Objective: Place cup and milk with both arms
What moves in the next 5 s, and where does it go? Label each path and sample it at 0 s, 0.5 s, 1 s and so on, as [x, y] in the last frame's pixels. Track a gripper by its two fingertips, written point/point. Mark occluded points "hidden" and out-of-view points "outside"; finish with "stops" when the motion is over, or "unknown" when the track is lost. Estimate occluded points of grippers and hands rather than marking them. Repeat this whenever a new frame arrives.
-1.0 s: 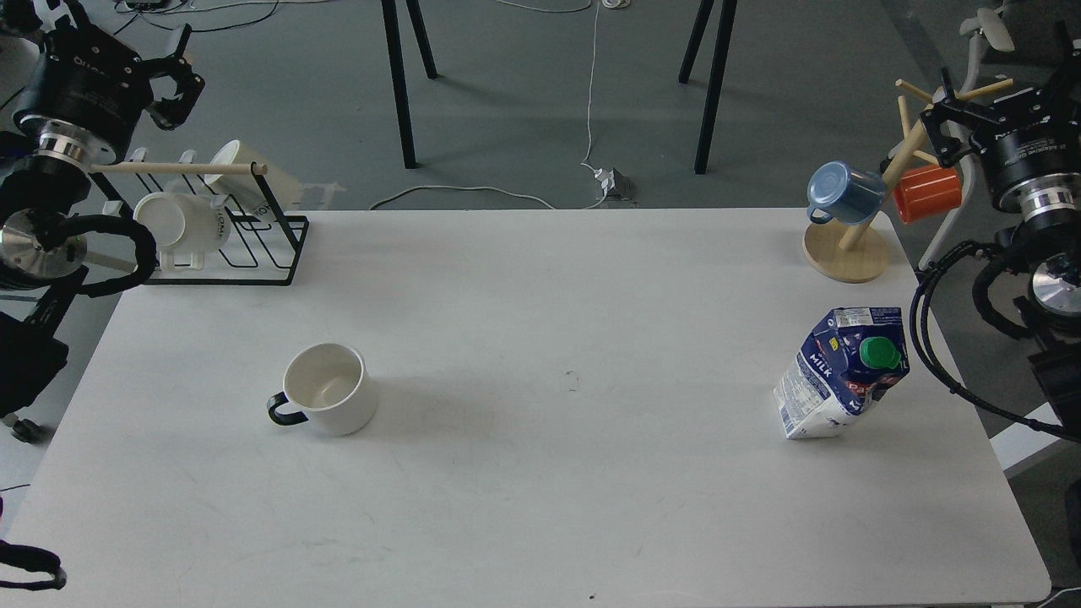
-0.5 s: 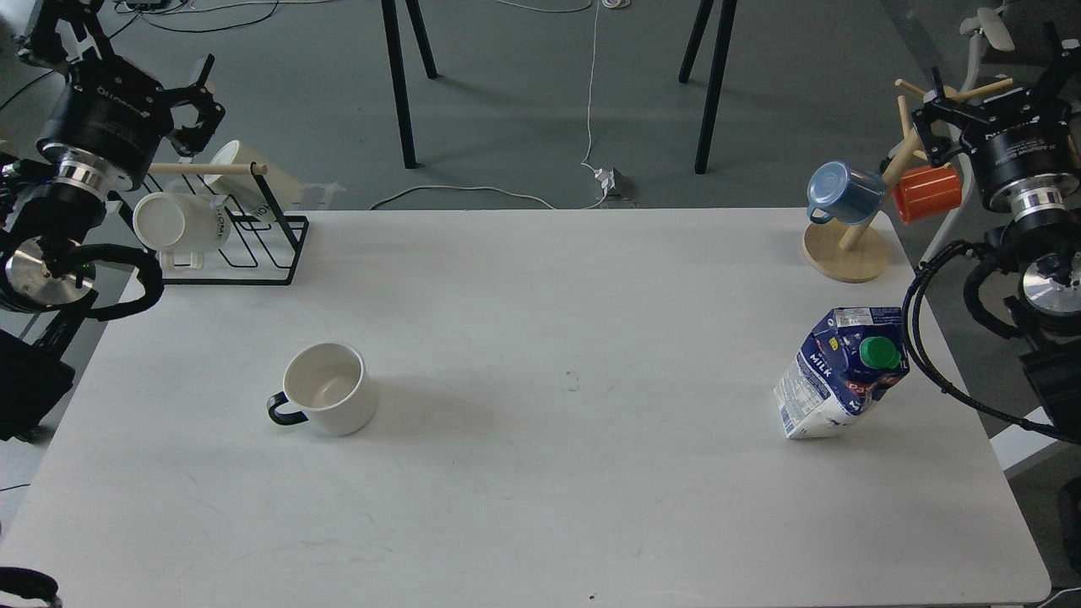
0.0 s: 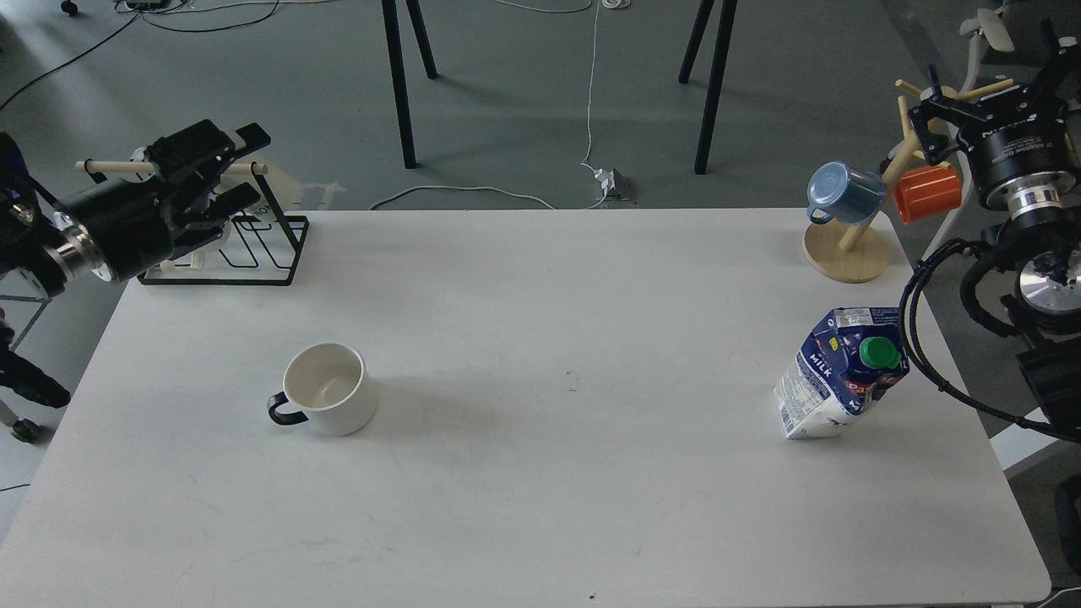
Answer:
white mug with black handle: [328, 388] [328, 388] [328, 388] [328, 388] [398, 375] [485, 358] [565, 378] [586, 404] stops
robot's left gripper: [261, 153]/[245, 201] [281, 295]/[231, 281] [295, 335]/[258, 312] [309, 354]/[284, 338] [319, 355]/[317, 354] [431, 303]/[430, 303] [570, 351]/[567, 348] [590, 374]/[558, 338] [526, 183]/[481, 198] [292, 10]/[349, 83] [168, 28]/[252, 82]
robot's right gripper: [1034, 28]/[932, 67] [1043, 23]/[939, 62] [1038, 18]/[934, 58] [1038, 15]/[934, 55] [1032, 17]/[929, 57] [1036, 16]/[933, 57] [1050, 1]/[943, 42] [1045, 2]/[939, 43] [1040, 39]/[933, 82] [1052, 231]/[950, 255] [951, 402]/[866, 420]

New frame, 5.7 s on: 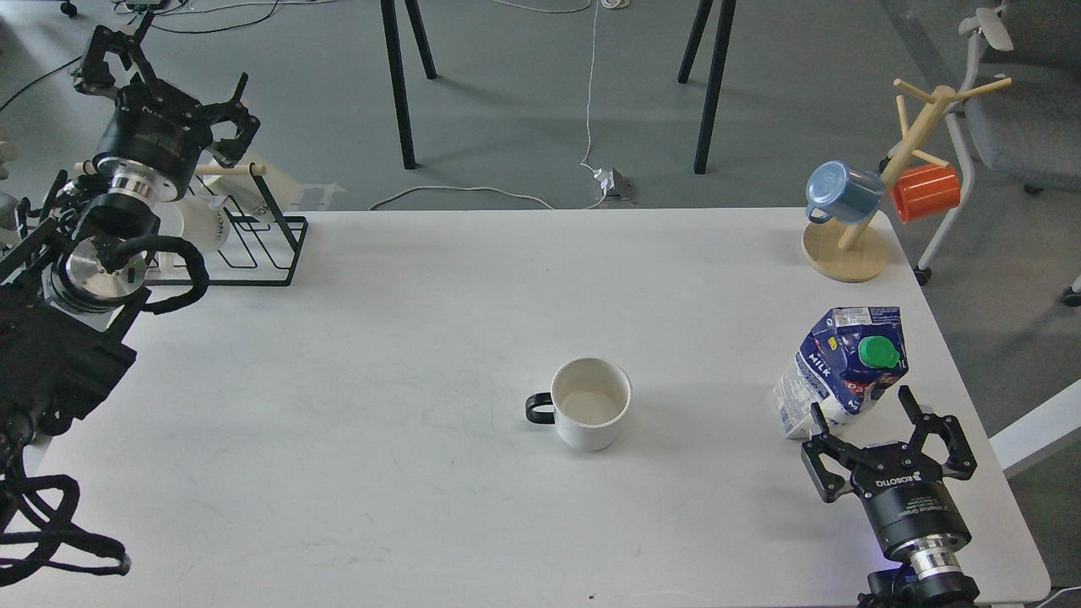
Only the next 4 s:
white mug with black handle: [586, 404] [586, 404] [583, 404] [568, 407] [544, 414] stops
blue milk carton with green cap: [840, 372] [824, 370] [758, 364] [657, 363] [632, 380] stops
robot's left gripper: [167, 32]/[250, 87] [149, 36]/[232, 91] [141, 37]/[224, 93] [148, 48]/[229, 104] [150, 48]/[230, 104] [157, 53]/[235, 110] [156, 51]/[234, 108] [152, 47]/[231, 104] [183, 50]/[261, 105]
robot's right gripper: [894, 388]/[814, 402] [861, 361]/[826, 367] [794, 357]/[761, 366] [649, 361]/[618, 375] [651, 368]/[613, 387] [675, 376]/[608, 408] [715, 425]/[646, 463] [890, 274]/[805, 316] [942, 56]/[846, 99]

